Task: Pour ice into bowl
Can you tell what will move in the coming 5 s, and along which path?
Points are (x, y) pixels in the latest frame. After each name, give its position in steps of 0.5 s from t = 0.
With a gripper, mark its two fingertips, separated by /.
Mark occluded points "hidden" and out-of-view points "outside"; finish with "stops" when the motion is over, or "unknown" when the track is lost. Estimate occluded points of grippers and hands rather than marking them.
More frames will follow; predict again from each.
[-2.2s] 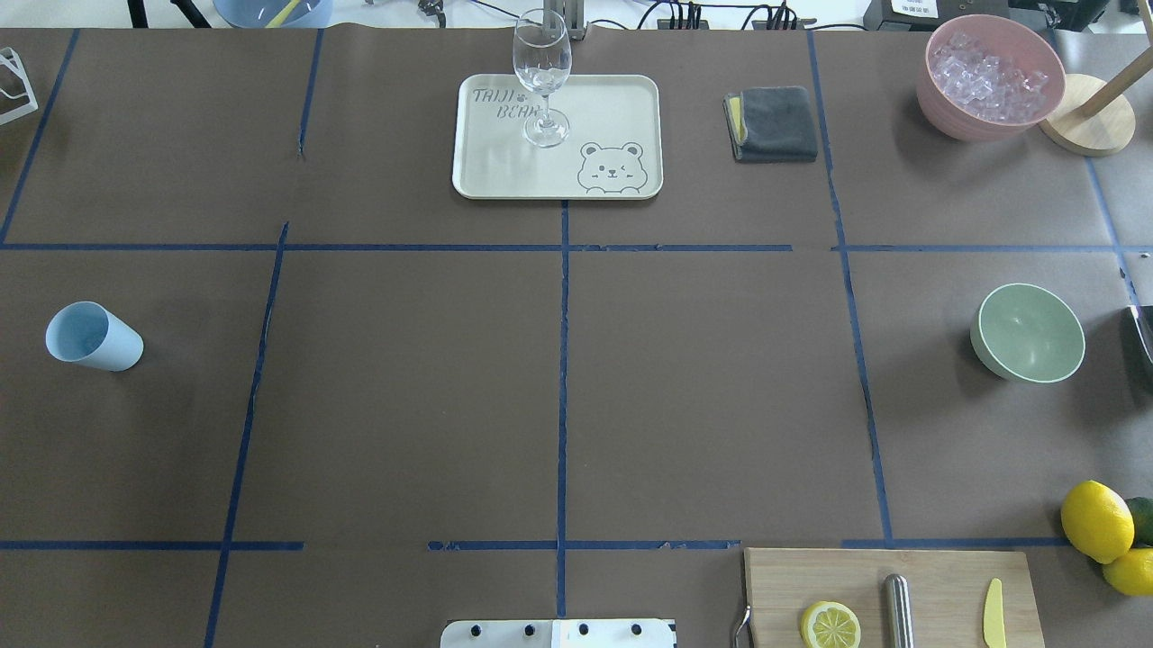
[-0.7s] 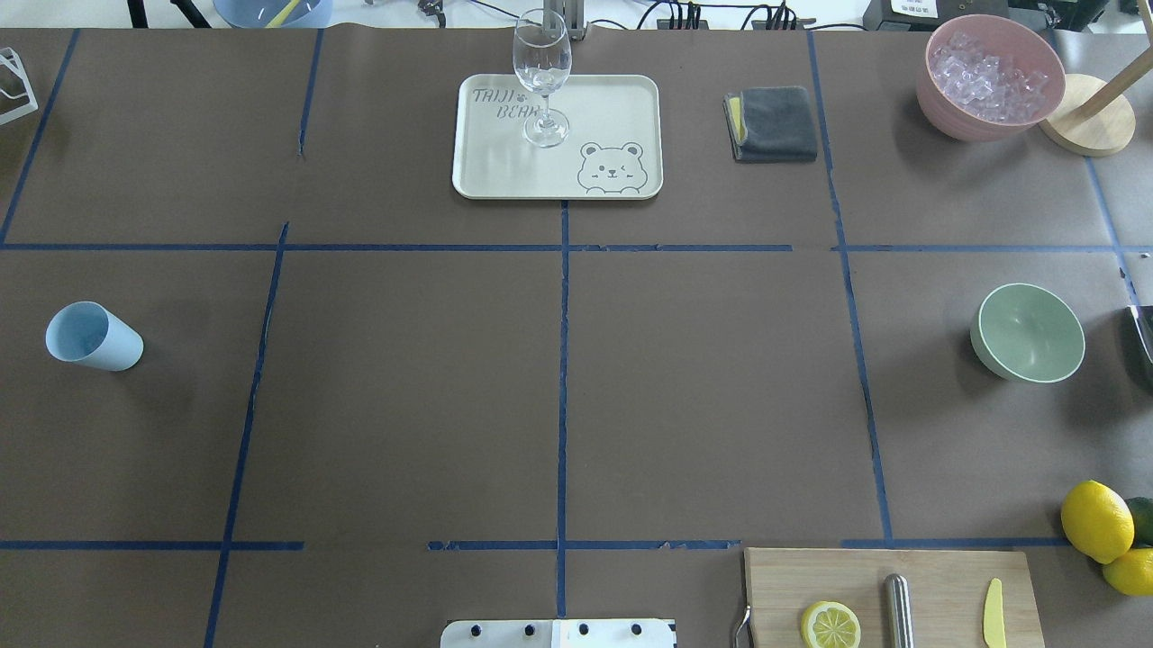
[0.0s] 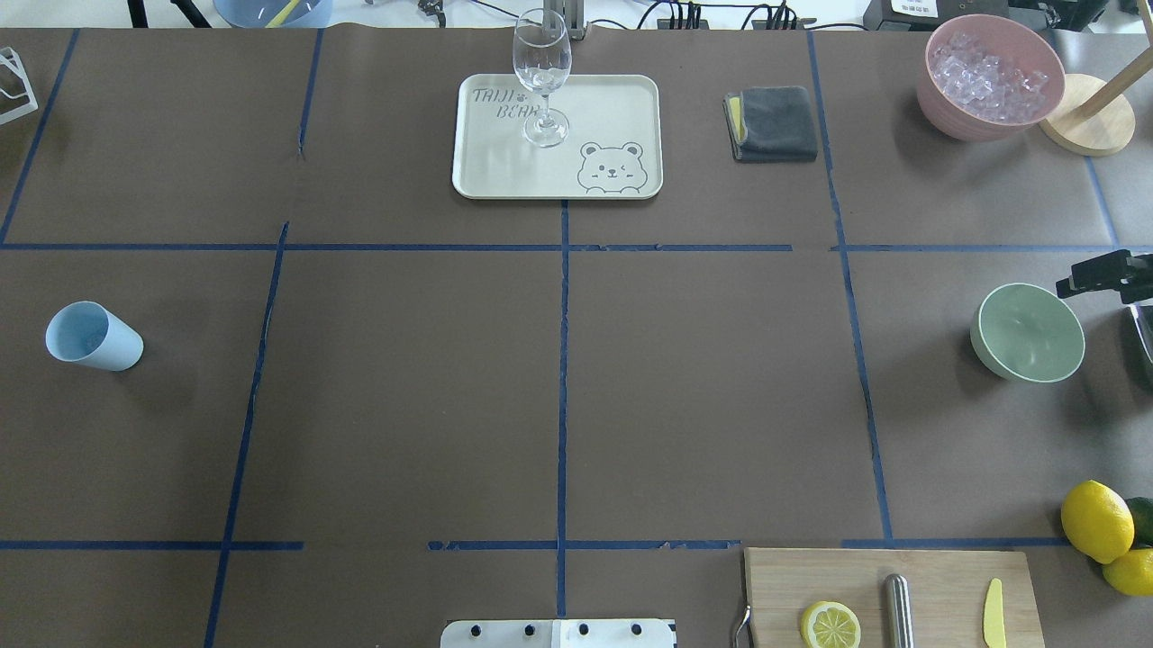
green bowl: (1027, 333) (1027, 333) (1026, 333) (1021, 334) (996, 331) (940, 287) (884, 244) (812, 230) (758, 227) (712, 232) (691, 241)
robot's left gripper: outside outside outside outside outside outside/(48, 298) (0, 373)/(71, 373) (13, 390)/(84, 388) (40, 368)/(109, 366) (55, 348)/(124, 345) (64, 344)/(134, 340)
robot's right gripper: (1060, 292)/(1120, 297) (1047, 321)/(1104, 324) (1032, 339)/(1085, 340) (1033, 345)/(1059, 345) (1043, 342)/(1046, 342) (1039, 308)/(1041, 308) (945, 261)/(948, 262) (839, 255)/(842, 256) (782, 251)/(785, 252) (753, 256)/(756, 257) (738, 262)/(741, 264)

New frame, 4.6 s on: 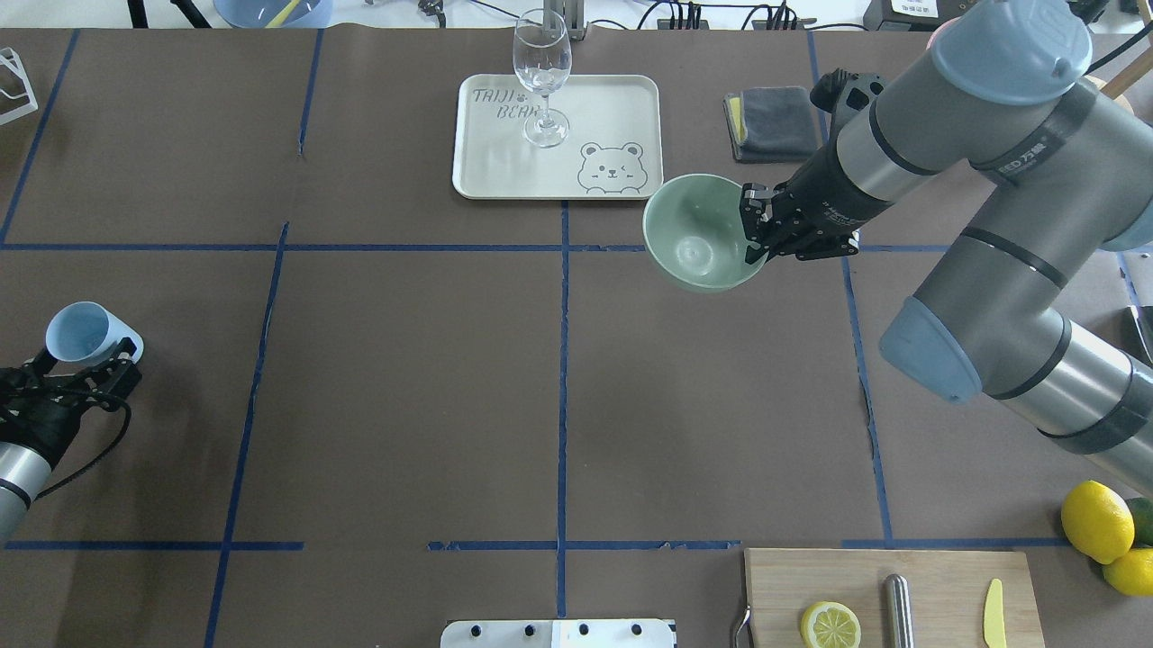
green bowl: (704, 234) (688, 243) (663, 255) (618, 275) (522, 302) (443, 324) (432, 333) stops
light blue cup: (94, 337) (95, 337) (93, 333) (77, 309) (54, 260) (46, 222) (79, 206) (178, 215) (237, 239) (297, 263) (310, 275)
robot's left gripper: (58, 346)/(127, 343) (69, 343)/(138, 340) (79, 337)/(137, 334) (54, 291)/(107, 290) (42, 245)/(97, 247) (31, 214)/(91, 221) (61, 208)/(122, 218) (189, 222)/(247, 236) (262, 246)/(316, 268) (271, 251)/(311, 280) (286, 253)/(308, 285)
robot's right gripper: (750, 257)/(753, 258) (734, 265)/(738, 266) (702, 283)/(706, 284) (639, 309)/(643, 310) (517, 332)/(520, 332) (483, 347)/(488, 348) (455, 332)/(493, 340) (532, 285)/(600, 304) (608, 277)/(675, 291) stops

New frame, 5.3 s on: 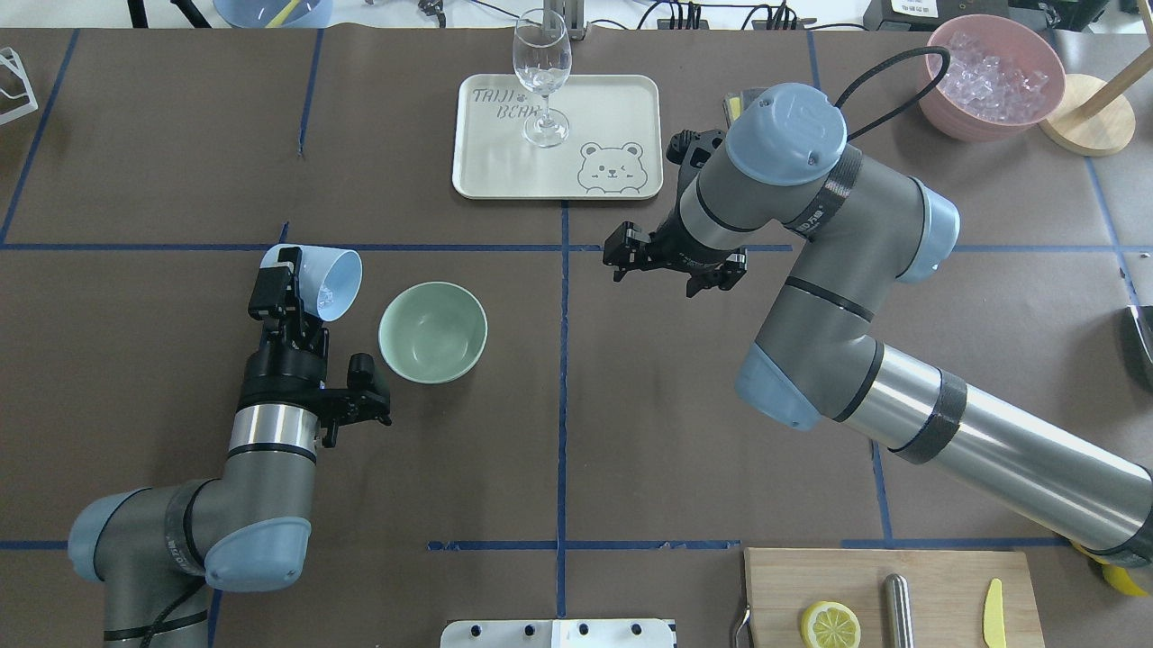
light blue cup: (312, 281) (321, 278) (331, 275) (341, 279) (342, 279) (355, 273) (354, 284) (352, 296) (332, 297) (250, 266) (169, 236)
pile of ice cubes: (331, 295) (378, 316) (426, 336) (440, 345) stops
single ice cube: hidden hidden (458, 331) (489, 289) (467, 267) stops
robot's left gripper: (301, 251)/(315, 285) (311, 247)/(311, 278) (320, 246)/(313, 276) (336, 255)/(325, 285) (338, 254)/(327, 283) (348, 243)/(347, 280) (360, 261)/(385, 303) (357, 276)/(401, 314) (305, 307)/(358, 331) (214, 264)/(271, 273) (124, 251)/(184, 254)
robot's right gripper: (619, 277)/(686, 290) (620, 277)/(687, 291) (619, 276)/(686, 291) (620, 276)/(687, 291) (618, 278)/(685, 293) (616, 279)/(682, 294) (613, 281)/(680, 295) (611, 281)/(678, 295) (604, 284)/(671, 299) (557, 306)/(625, 322) (468, 320)/(537, 335)

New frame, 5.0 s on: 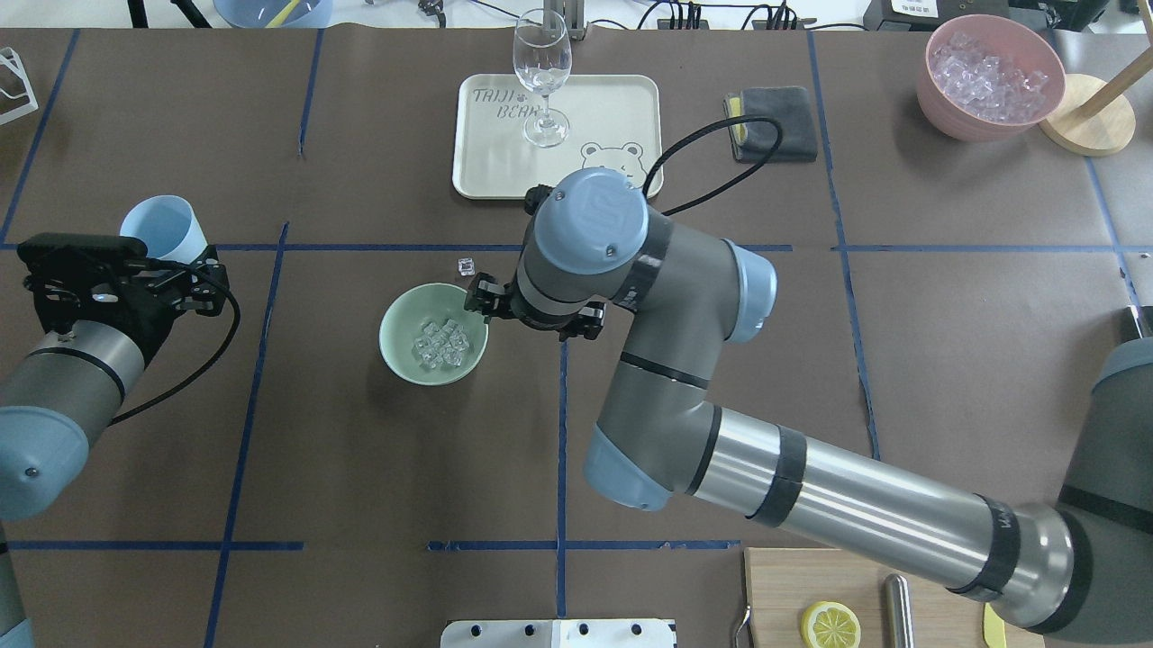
green bowl: (432, 333) (432, 333) (431, 334) (426, 337) (437, 316) (501, 278) (569, 268) (591, 266) (628, 270) (731, 296) (875, 321)
light blue cup: (164, 234) (96, 232) (86, 241) (76, 258) (65, 271) (60, 304) (73, 318) (76, 324) stops
pile of ice cubes: (440, 344) (440, 344) (438, 345) (432, 348) (443, 329) (501, 294) (565, 285) (587, 284) (622, 287) (718, 312) (855, 335)
robot's left gripper: (120, 251)/(180, 253) (79, 248)/(139, 249) (73, 254)/(133, 255) (65, 271)/(121, 271) (26, 283)/(81, 279) (45, 316)/(96, 308) (64, 328)/(114, 321) (45, 334)/(116, 325) (4, 319)/(83, 315) outside/(67, 274) outside/(40, 235)
robot's right gripper: (465, 321)/(533, 336) (445, 337)/(510, 349) (454, 345)/(504, 354) (475, 347)/(480, 348) (472, 312)/(475, 313) (548, 291)/(552, 292) (616, 285)/(620, 285) (651, 279)/(654, 279) (684, 286)/(688, 287) (790, 315)/(793, 316) (928, 321)/(932, 321)

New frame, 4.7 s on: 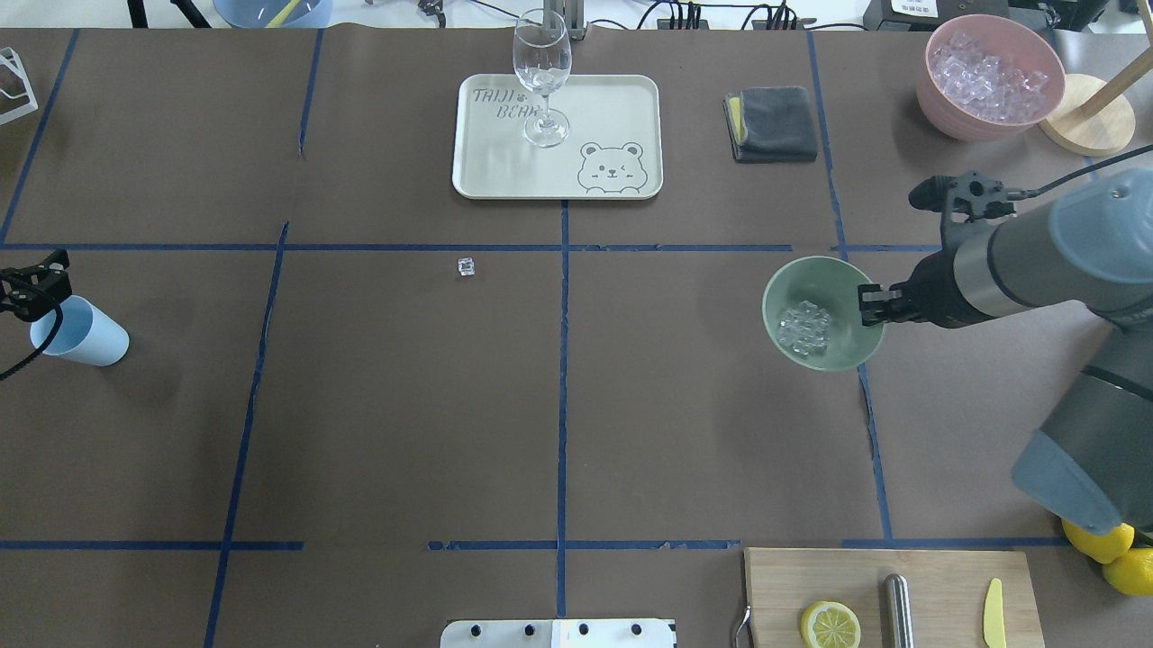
green bowl: (822, 313) (925, 329) (990, 335) (996, 338) stops
pile of ice cubes: (804, 328) (902, 342) (967, 347) (975, 349) stops
robot's left gripper: outside/(58, 257) outside/(15, 219) outside outside outside outside outside outside outside outside outside
robot's right gripper: (861, 317)/(865, 317) (965, 329)/(968, 329) (1029, 336)/(1032, 336) (1076, 334)/(1119, 330) outside outside outside outside outside outside outside

